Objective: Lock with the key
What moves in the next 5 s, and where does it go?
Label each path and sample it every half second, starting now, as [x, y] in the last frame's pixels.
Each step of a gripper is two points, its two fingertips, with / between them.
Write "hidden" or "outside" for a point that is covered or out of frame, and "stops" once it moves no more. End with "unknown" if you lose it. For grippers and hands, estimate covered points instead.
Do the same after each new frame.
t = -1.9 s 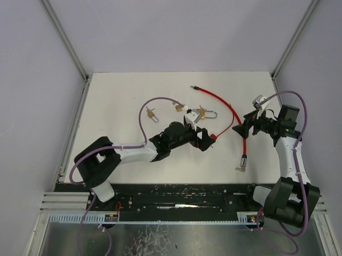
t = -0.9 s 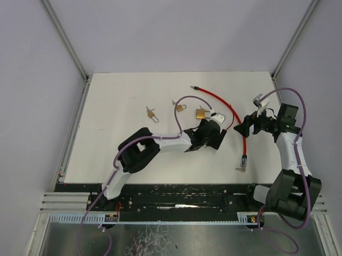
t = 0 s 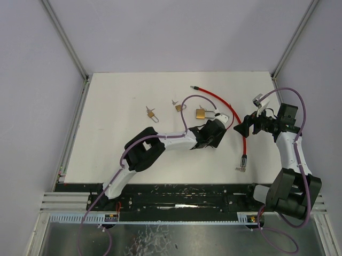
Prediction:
small red padlock with thin cable: [225, 128] [224, 129] [218, 133] [215, 131] [218, 138] [219, 140] [219, 142] [219, 143] [219, 141] [219, 135] [222, 132]
thick red cable lock: [236, 116] [235, 117] [232, 124] stops
robot's left gripper: [208, 134]/[216, 139] [209, 136]/[214, 138] [204, 137]/[208, 140] [205, 135]/[208, 136] [208, 140]/[210, 141] [209, 143]/[211, 144] [210, 143]/[212, 144] [210, 143]/[211, 144] [203, 135]/[206, 139] [190, 126]/[195, 139] [191, 123]/[195, 143]
robot's right gripper: [234, 127]/[245, 119] [234, 127]/[245, 119] [234, 127]/[244, 118] [232, 130]/[241, 119] [229, 137]/[235, 122] [222, 148]/[224, 133] [220, 144]/[221, 138] [220, 143]/[220, 142] [221, 141]/[221, 141] [222, 137]/[222, 137] [221, 131]/[221, 131]

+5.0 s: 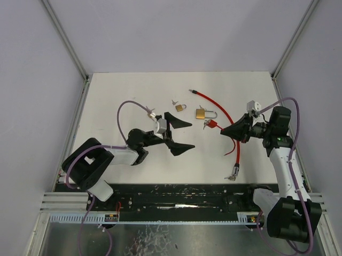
small red padlock with thin cable: [222, 132] [220, 134] [220, 135] [220, 134] [221, 123] [222, 118] [223, 118] [222, 118] [222, 119] [222, 121] [215, 122]
robot's left gripper: [192, 124]/[195, 144] [200, 119]/[201, 140] [203, 122]/[202, 135] [202, 129]/[205, 143] [203, 115]/[205, 125] [203, 111]/[204, 113] [205, 107]/[211, 107] [212, 108]/[218, 106] [213, 108]/[219, 107] [215, 108]/[218, 108] [215, 109]/[220, 112]
robot's right gripper: [221, 131]/[221, 131] [218, 134]/[218, 134] [218, 134]/[218, 134] [218, 134]/[218, 134] [221, 121]/[221, 121] [223, 115]/[223, 115] [222, 117]/[223, 117] [221, 119]/[221, 119] [221, 120]/[221, 120] [221, 121]/[221, 121] [217, 134]/[226, 117]

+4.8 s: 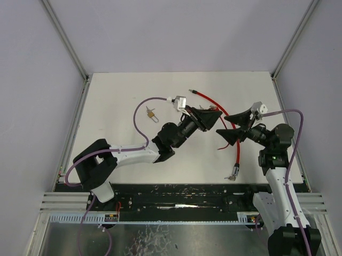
small red padlock with thin cable: [222, 122] [200, 123] hidden hidden hidden hidden hidden hidden hidden hidden hidden
robot's left gripper: [216, 109]/[220, 110] [201, 114]/[204, 121] [205, 139]/[204, 146] [209, 145]/[207, 152] [209, 145]/[207, 152] [209, 145]/[207, 152] [208, 146]/[206, 152] [208, 145]/[206, 152] [208, 145]/[206, 152] [207, 144]/[206, 150] [207, 140]/[207, 147]
robot's right gripper: [217, 129]/[224, 117] [218, 134]/[225, 115] [216, 149]/[217, 132] [211, 153]/[211, 146] [210, 152]/[209, 148] [209, 149]/[209, 149] [209, 151]/[209, 148] [209, 150]/[210, 144] [208, 149]/[208, 146] [208, 146]/[208, 146] [208, 142]/[208, 141]

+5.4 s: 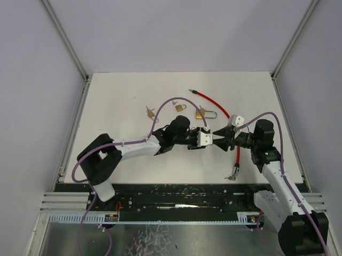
robot's left gripper: [208, 138]/[208, 145] [208, 137]/[208, 144] [208, 136]/[208, 142] [208, 135]/[209, 142] [207, 135]/[208, 142] [206, 135]/[207, 142] [206, 135]/[207, 142] [207, 132]/[209, 142] [204, 126]/[207, 141] [206, 129]/[206, 140] [207, 134]/[206, 145]

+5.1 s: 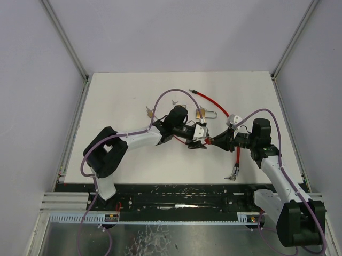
small red padlock with thin cable: [194, 141] [195, 141] [195, 141] [195, 141] [195, 141] [200, 142] [200, 144] stops
robot's left gripper: [209, 136]/[207, 147] [211, 142]/[210, 146] [211, 143]/[210, 146] [211, 143]/[210, 147] [211, 143]/[210, 147] [207, 142]/[205, 154] [210, 140]/[209, 149] [212, 145]/[212, 146] stops
robot's right gripper: [212, 141]/[212, 139] [211, 142]/[212, 139] [211, 144]/[213, 136] [209, 150]/[214, 132] [209, 144]/[210, 140] [211, 141]/[212, 137] [213, 140]/[214, 136] [212, 140]/[213, 137] [212, 142]/[213, 137] stops

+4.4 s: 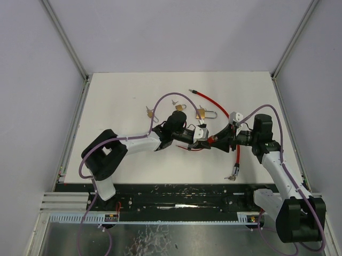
small red padlock with thin cable: [200, 145] [200, 145] [200, 146] [202, 145] [206, 141] [207, 137] [207, 137] [207, 137] [207, 135] [207, 135] [213, 138]
robot's left gripper: [212, 147]/[212, 147] [213, 145]/[213, 146] [213, 146]/[213, 147] [206, 137]/[207, 150] [181, 118]/[185, 122] [181, 147]/[186, 144] [187, 148]/[191, 142] [188, 143]/[191, 138] [193, 136]/[194, 135] [197, 126]/[198, 126] [207, 139]/[207, 140]
robot's right gripper: [210, 144]/[211, 138] [209, 143]/[211, 136] [210, 139]/[211, 137] [212, 138]/[212, 136] [216, 132]/[217, 129] [220, 126]/[221, 123] [220, 126]/[221, 124] [220, 126]/[221, 124] [219, 126]/[221, 124] [219, 129]/[220, 127] [218, 129]/[220, 127]

